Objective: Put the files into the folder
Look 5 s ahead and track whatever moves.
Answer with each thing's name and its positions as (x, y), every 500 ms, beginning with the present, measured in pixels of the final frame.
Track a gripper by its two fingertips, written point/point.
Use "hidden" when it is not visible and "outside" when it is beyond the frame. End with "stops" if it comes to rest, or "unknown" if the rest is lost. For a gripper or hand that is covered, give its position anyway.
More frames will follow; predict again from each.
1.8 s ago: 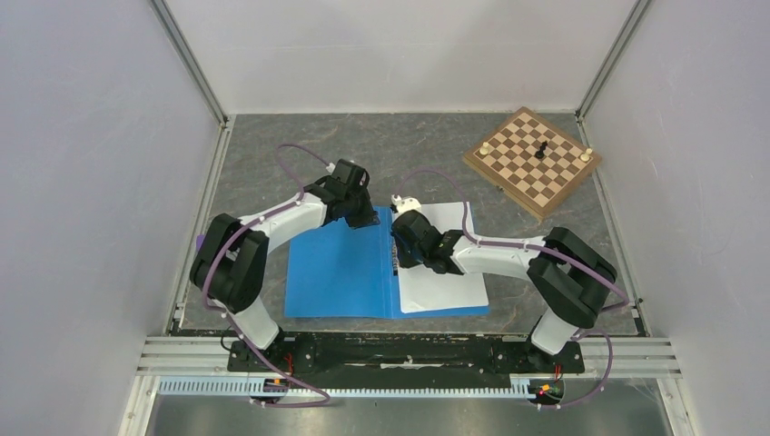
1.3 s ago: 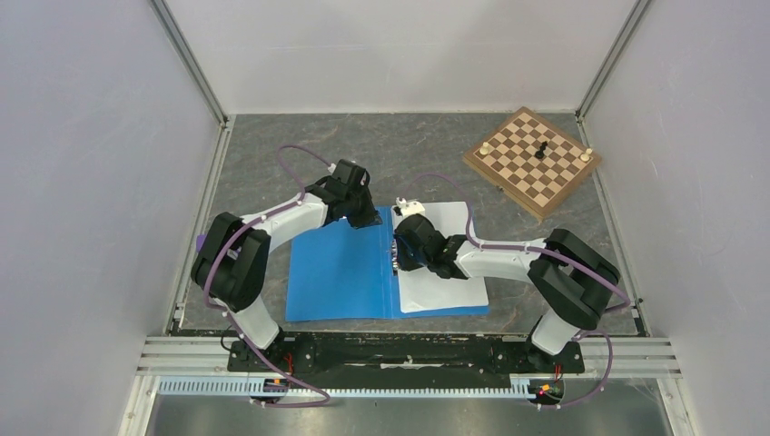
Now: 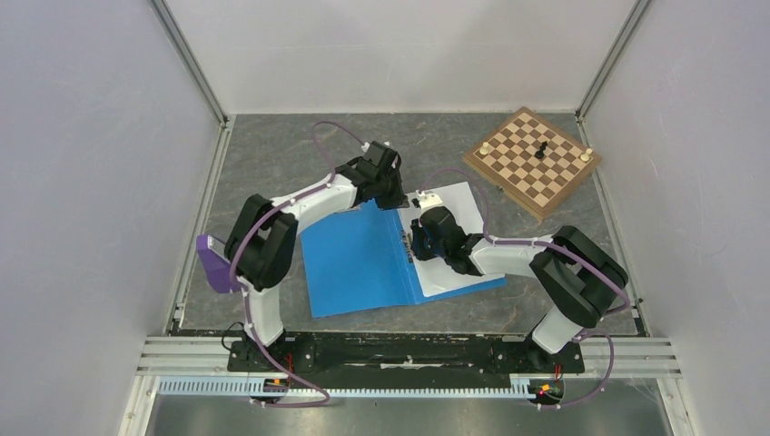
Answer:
robot's right gripper: (413, 246)/(416, 245) (412, 246)/(415, 245) (412, 246)/(415, 244) (409, 239)/(413, 238) (402, 227)/(408, 225) (402, 232)/(406, 230) (401, 233)/(405, 231) (401, 238)/(405, 236) (405, 242)/(406, 241) (408, 247)/(409, 247) (409, 251)/(409, 251)

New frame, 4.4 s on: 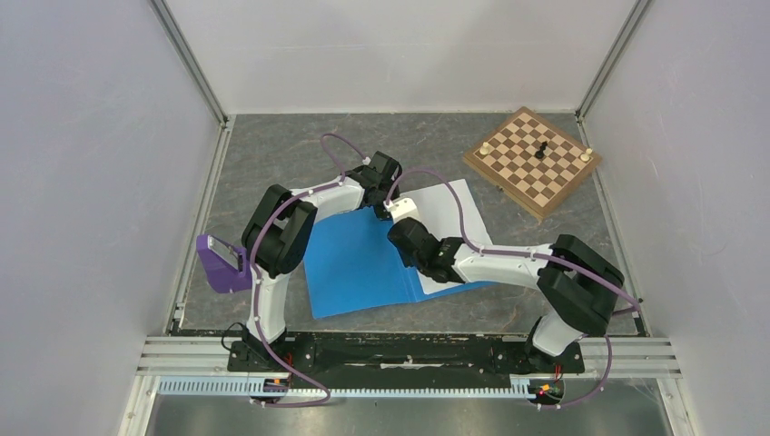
robot's left gripper: (403, 218)/(403, 218) (403, 218)/(403, 218) (404, 218)/(404, 218) (404, 217)/(404, 217) (405, 219)/(405, 219) (405, 219)/(405, 219) (406, 219)/(406, 219) (406, 219)/(406, 219) (403, 214)/(403, 214) (340, 214)/(360, 207) (295, 251)/(319, 240)
robot's right gripper: (407, 246)/(408, 245) (409, 249)/(409, 249) (409, 253)/(409, 253) (410, 252)/(410, 252) (414, 255)/(414, 255) (414, 257)/(414, 257) (412, 259)/(413, 259) (414, 266)/(414, 266) (411, 246)/(419, 243) stops

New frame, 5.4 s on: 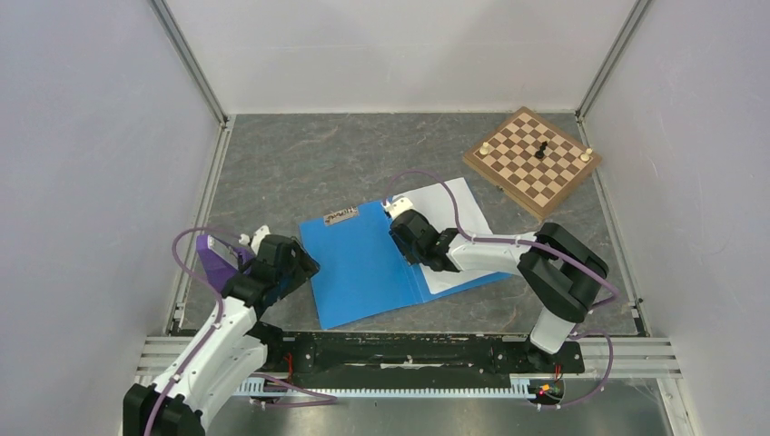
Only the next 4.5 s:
blue folder: (403, 253) (403, 252) (404, 251) (405, 249) (410, 248) (416, 247) (423, 247) (429, 250) stops
white paper sheets: (452, 236) (452, 236) (445, 242) (435, 250) (430, 253) (430, 253) (430, 253) (430, 253) hidden hidden
robot's left gripper: (296, 281)/(316, 264) (314, 279)/(330, 262) (323, 255)/(337, 240) (339, 219)/(355, 208) (361, 218)/(379, 210) (383, 218)/(402, 214) (401, 222)/(422, 219) (422, 226)/(444, 223) (413, 227)/(438, 225) (375, 218)/(403, 218)
robot's right gripper: (409, 250)/(419, 243) (408, 249)/(418, 243) (407, 250)/(417, 244) (389, 257)/(398, 253) (379, 258)/(391, 254) (408, 236)/(432, 231) (440, 224)/(469, 220) (464, 206)/(500, 204) (458, 214)/(495, 212) (447, 218)/(484, 215)

